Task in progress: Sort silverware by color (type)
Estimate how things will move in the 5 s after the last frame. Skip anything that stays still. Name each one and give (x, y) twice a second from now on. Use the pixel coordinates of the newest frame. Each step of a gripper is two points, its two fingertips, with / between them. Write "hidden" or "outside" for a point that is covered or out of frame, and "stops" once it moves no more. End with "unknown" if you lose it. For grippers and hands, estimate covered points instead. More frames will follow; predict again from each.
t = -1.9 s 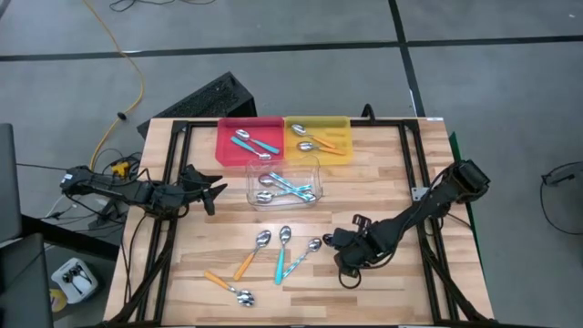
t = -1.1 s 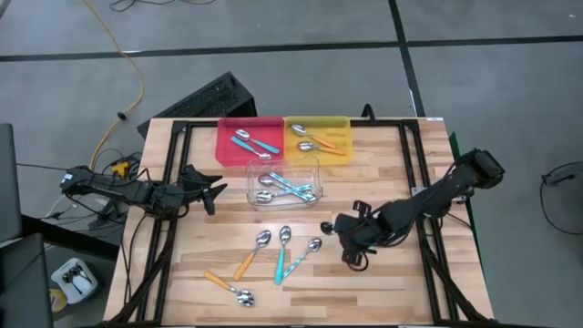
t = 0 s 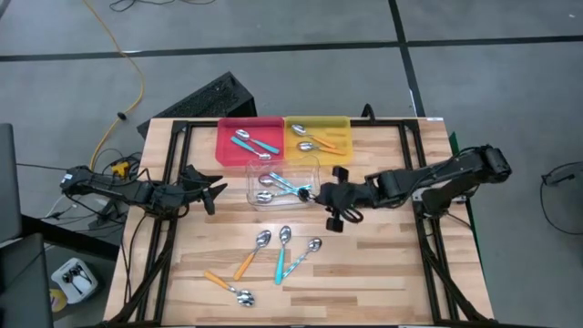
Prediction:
teal-handled spoon: (321, 201) (299, 190) (296, 159) (287, 135) (276, 126) (265, 128) (257, 130) stops
robot's right gripper: (315, 201)/(316, 199) (293, 188)/(293, 185) (292, 157)/(292, 154) (289, 126)/(290, 123) (258, 114)/(259, 112) (249, 125)/(250, 123) (253, 132)/(254, 131) (255, 133)/(257, 131) stops

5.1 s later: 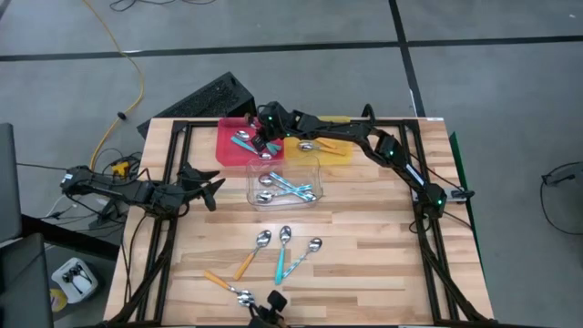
teal-handled spoon: (261, 132) (252, 140) (249, 141) stops
robot's right gripper: (256, 133)/(258, 131) (253, 135)/(258, 131) (251, 129)/(256, 123) (254, 117)/(259, 109) (282, 116)/(286, 106) (325, 149)/(328, 139) (332, 190)/(332, 178) (312, 224)/(311, 212) (298, 225)/(297, 213) (297, 220)/(297, 208) (297, 220)/(297, 208)

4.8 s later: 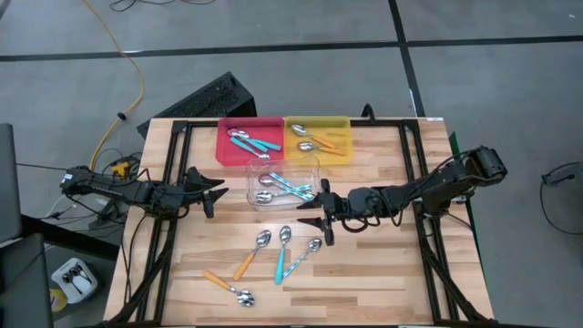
orange-handled spoon: (252, 254) (252, 254) (252, 254) (252, 254) (252, 254) (252, 254) (252, 254) (252, 254) (252, 253) (251, 251) (251, 242)
robot's left gripper: (225, 182)/(228, 188) (225, 183)/(228, 189) (232, 203)/(231, 210) (233, 214)/(231, 222) (238, 222)/(237, 231) (243, 225)/(244, 234) (254, 239)/(257, 248) (254, 244)/(258, 252) (254, 247)/(254, 247) (257, 242)/(257, 242) (255, 237)/(255, 237)

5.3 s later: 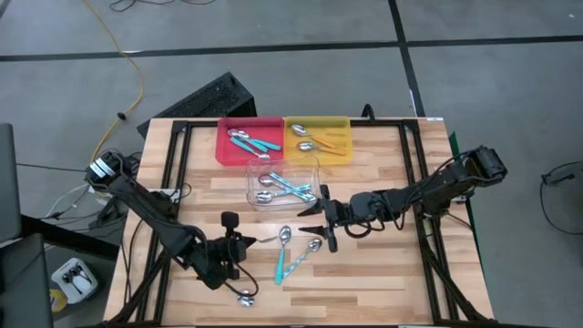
orange-handled spoon: (251, 243) (267, 241) (275, 232) (275, 232) (275, 231) (275, 228) (276, 210) (266, 190) (300, 151) (312, 127) (318, 122)
robot's left gripper: (256, 238)/(256, 238) (269, 237)/(269, 237) (280, 230)/(280, 230) (279, 231)/(279, 231) (278, 229)/(278, 229) (274, 228)/(273, 231) (252, 198)/(251, 208) (232, 196)/(234, 208) (232, 205)/(234, 215) (227, 207)/(230, 217) (229, 201)/(233, 210)
robot's right gripper: (299, 228)/(297, 215) (300, 234)/(298, 217) (297, 240)/(295, 224) (288, 239)/(287, 224) (289, 233)/(289, 229) (289, 231)/(289, 231) (289, 216)/(289, 216) (279, 200)/(279, 199) (304, 161)/(304, 161) (307, 140)/(308, 140) (329, 129)/(329, 129)

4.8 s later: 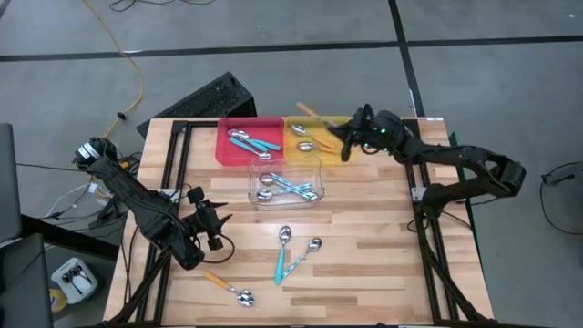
orange-handled spoon: (320, 118) (316, 128) (316, 133) (316, 137) (315, 137) (315, 139) stops
robot's left gripper: (228, 203)/(232, 212) (225, 208)/(228, 218) (230, 224)/(228, 234) (233, 219)/(231, 229) (233, 218)/(231, 227) stops
robot's right gripper: (326, 129)/(326, 128) (324, 134)/(324, 134) (324, 134)/(324, 134) (325, 138)/(326, 138) (327, 140)/(328, 140) (324, 140)/(327, 138) (314, 127)/(316, 125) (299, 163)/(300, 159) (300, 234)/(297, 226) (301, 256)/(298, 249) (309, 256)/(305, 249)

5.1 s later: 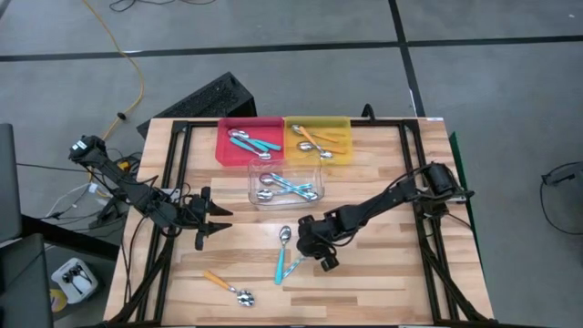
blue polka-dot spoon: (302, 257) (302, 253) (301, 251) (302, 252) (303, 252) (288, 240) (279, 225) (281, 207) (283, 189) (284, 179) (284, 180)
teal-handled spoon: (282, 254) (279, 252) (271, 249) stops
robot's right gripper: (308, 256)/(305, 249) (307, 251)/(306, 249) (307, 251)/(307, 251) (309, 252)/(309, 252) (309, 252)/(308, 252) (300, 246)/(300, 246) (276, 210)/(276, 209) (286, 183)/(286, 182) stops

